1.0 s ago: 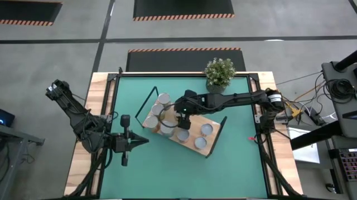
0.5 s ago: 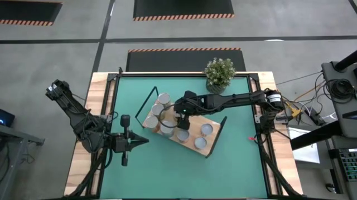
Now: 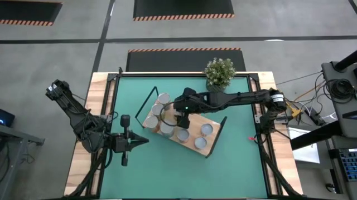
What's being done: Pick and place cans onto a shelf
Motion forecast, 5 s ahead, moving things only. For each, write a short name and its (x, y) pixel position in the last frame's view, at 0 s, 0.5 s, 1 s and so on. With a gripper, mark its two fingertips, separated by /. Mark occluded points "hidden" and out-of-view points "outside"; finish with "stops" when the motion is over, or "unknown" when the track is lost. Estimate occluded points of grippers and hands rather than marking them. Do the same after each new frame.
tall can with silver lid: (178, 114) (178, 113) (178, 113) (177, 114) (175, 116) (173, 118) stops
robot's left gripper: (149, 141)/(149, 141) (149, 141)/(149, 141) (149, 141)/(149, 141) (149, 141)/(149, 141) (149, 141)/(149, 141) (149, 141)/(149, 141) (149, 141)/(149, 141) (149, 141)/(149, 141) (149, 141)/(149, 141) (149, 141)/(149, 141) (145, 147)/(145, 147)
robot's right gripper: (175, 115)/(178, 103) (189, 104)/(191, 98) (183, 105)/(183, 105) (186, 105)/(186, 105) (182, 109)/(182, 109) (181, 110)/(181, 110) (183, 116)/(183, 116) (180, 118)/(180, 118) (179, 117)/(179, 117) (182, 120)/(182, 120) (185, 127)/(185, 127)

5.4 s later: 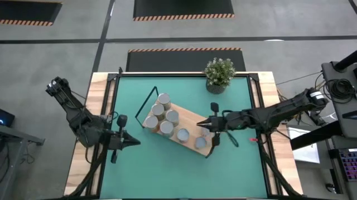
robot's left gripper: (141, 144)/(141, 144) (133, 134)/(133, 134) (128, 119)/(128, 119) (128, 109)/(128, 109) (133, 107)/(133, 107) (136, 110)/(136, 110) stops
robot's right gripper: (196, 124)/(196, 124) (208, 122)/(208, 122) (215, 118)/(215, 118) (222, 110)/(222, 110) (230, 108)/(230, 108) (226, 113)/(226, 113) stops

